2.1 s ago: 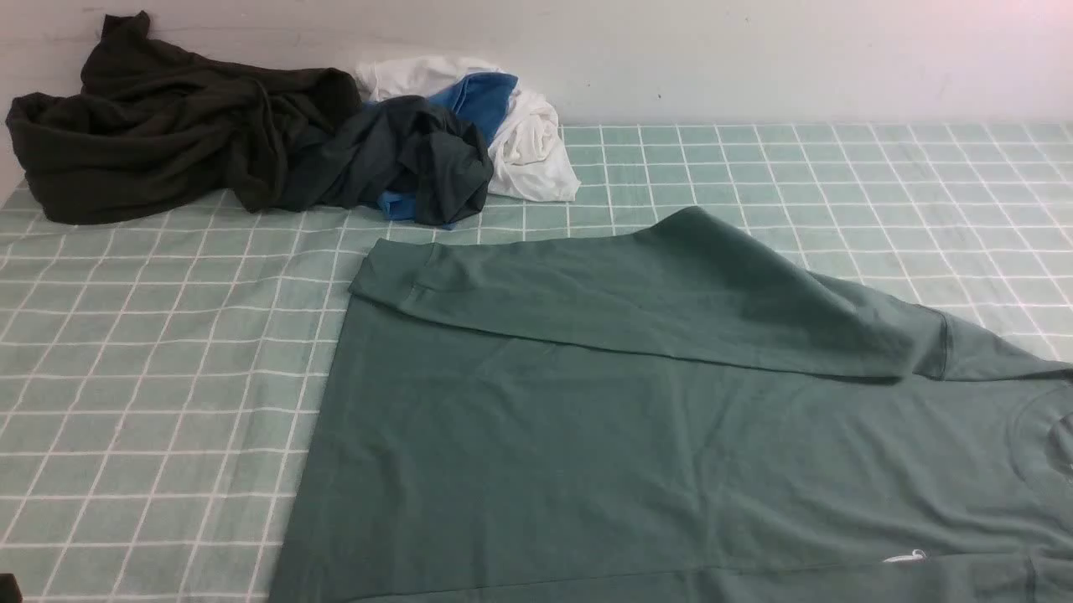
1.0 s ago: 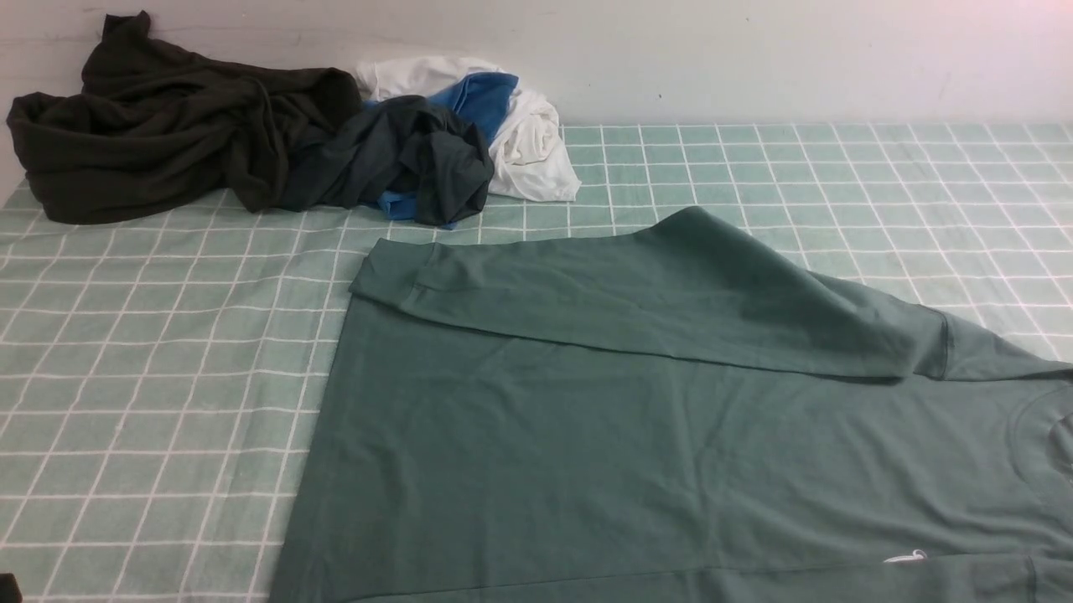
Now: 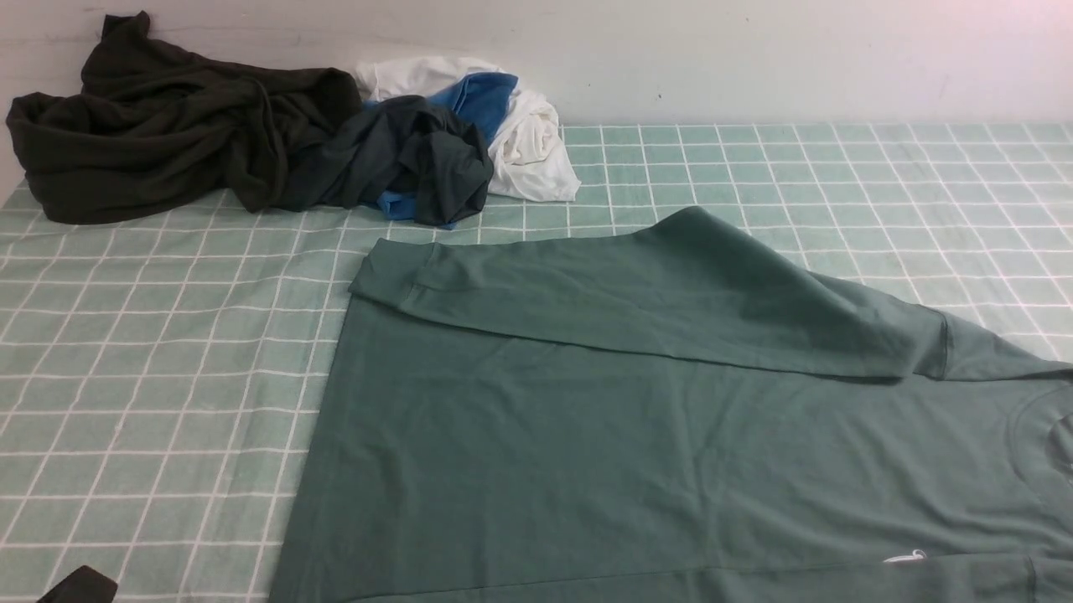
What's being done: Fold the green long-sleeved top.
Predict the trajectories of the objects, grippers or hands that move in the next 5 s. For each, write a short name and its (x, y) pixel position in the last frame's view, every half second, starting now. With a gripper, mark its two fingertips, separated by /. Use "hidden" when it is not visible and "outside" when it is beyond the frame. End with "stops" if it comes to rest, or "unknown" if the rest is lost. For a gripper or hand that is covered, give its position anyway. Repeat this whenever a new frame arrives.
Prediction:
robot's left gripper: (87, 588)/(87, 588) (92, 579)/(92, 579) (70, 461)/(71, 462) (286, 557)/outside outside (377, 458)/(378, 459) (387, 376)/(407, 395) (345, 255)/(403, 272) (372, 282)/(403, 290) (385, 280)/(387, 281) (391, 299)/(430, 311)
robot's right gripper: outside outside outside (935, 544)/(935, 544) (929, 531)/(929, 531) (966, 509)/(969, 507) (990, 501)/(1001, 496) (974, 427)/(988, 422) (984, 409)/(999, 404) (984, 409)/(999, 404) (982, 394)/(998, 389)

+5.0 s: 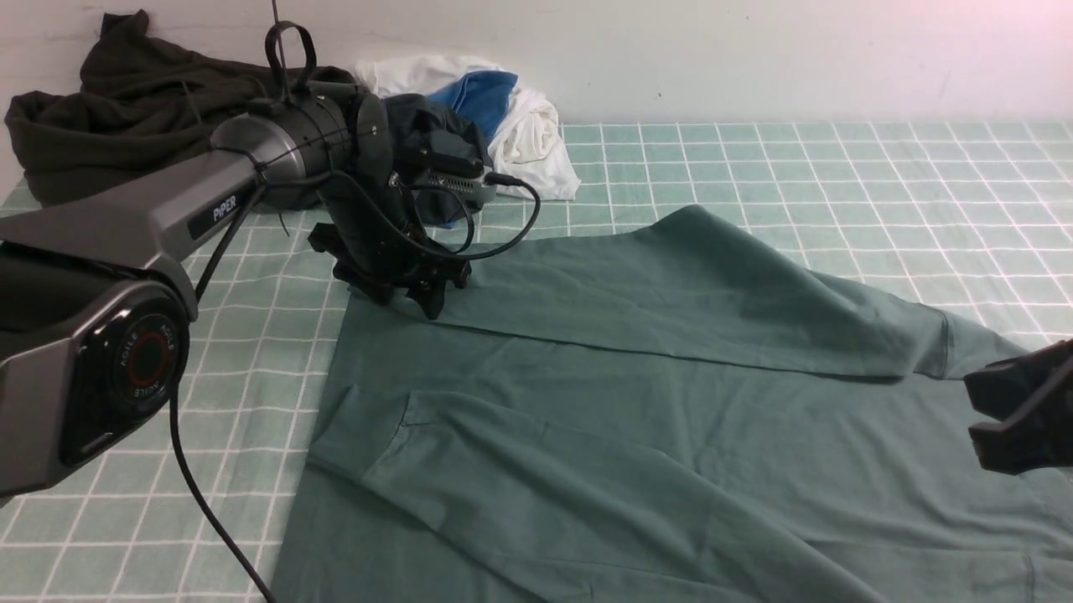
green long-sleeved top: (677, 446) (676, 448) (675, 451) (673, 455) (671, 457) (669, 458) (665, 460) (661, 462) stops
robot's left gripper: (390, 299)/(431, 312) (403, 295)/(405, 296) (393, 208)/(396, 209) (342, 467)/(346, 469) (286, 539)/(321, 567) outside outside outside outside outside outside
robot's right gripper: (982, 394)/(998, 389) (981, 389)/(996, 384) (984, 402)/(1000, 397) (971, 415)/(989, 411) (919, 570)/(935, 562) outside outside outside outside outside outside

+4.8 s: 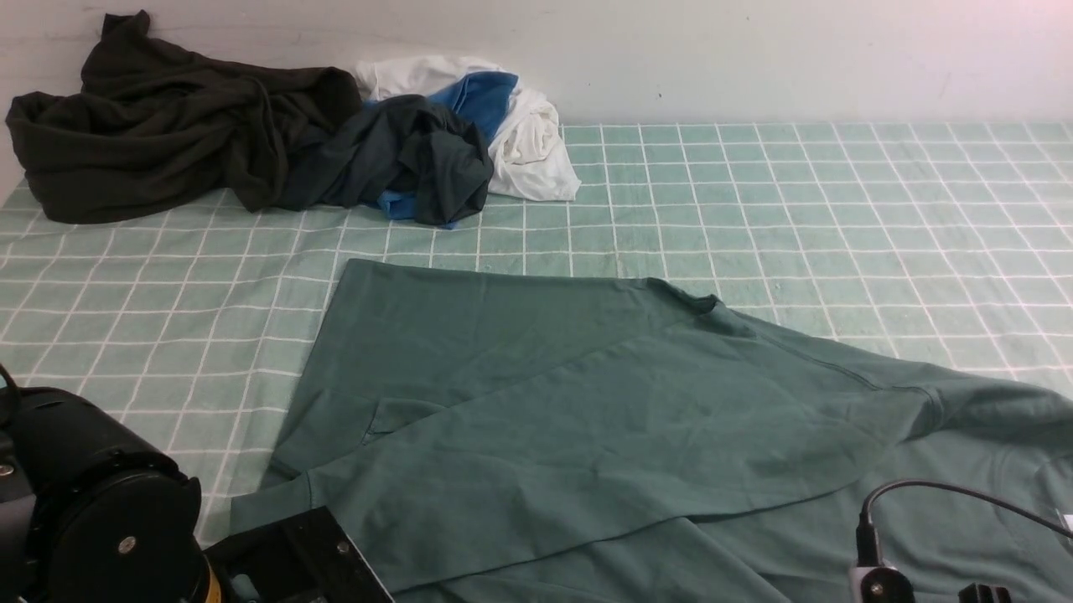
green long-sleeved top: (657, 466) (657, 463) (644, 409) (648, 366) (649, 363) (648, 368) (647, 373) (698, 368) (618, 360) (583, 370) (580, 373)
robot's left gripper: outside outside (255, 308)/(256, 309) (332, 217)/(333, 218) (312, 194)/(346, 217) (327, 252)/(338, 257) (347, 262)/(347, 262) (295, 179)/(295, 179) (158, 30)/(158, 30) outside outside
robot's right gripper: outside outside (905, 352)/(906, 348) (850, 266)/(854, 261) (875, 250)/(925, 231) (1037, 378)/outside (1047, 468)/outside outside (681, 169)/(685, 167) (414, 300)/(451, 278) (593, 210)/(607, 199)

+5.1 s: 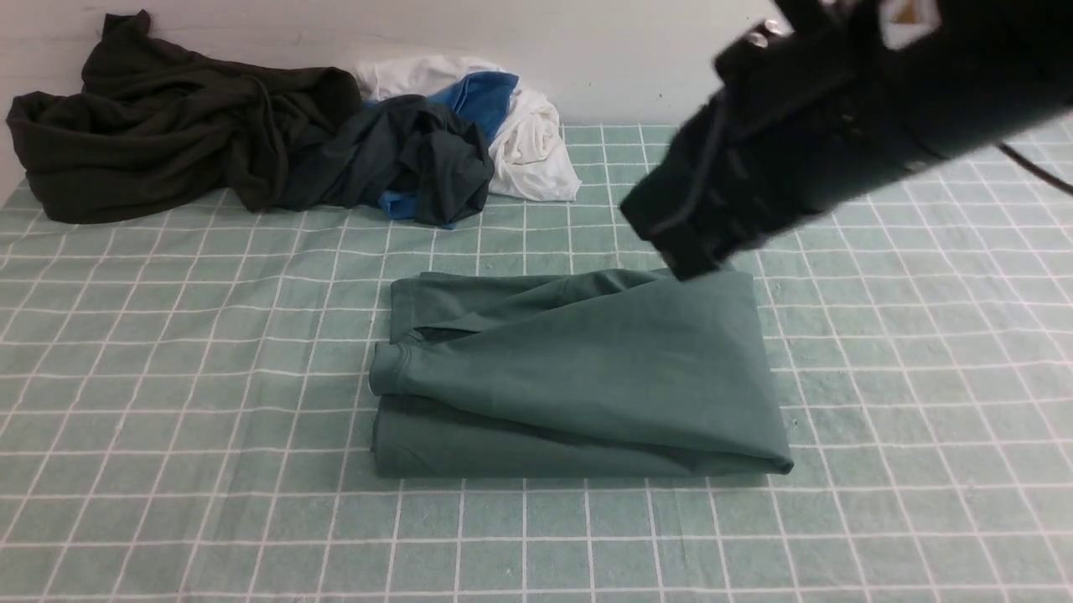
robot's right gripper: (646, 213)/(650, 210) (794, 329)/(795, 329) (806, 311)/(806, 311) outside outside stops

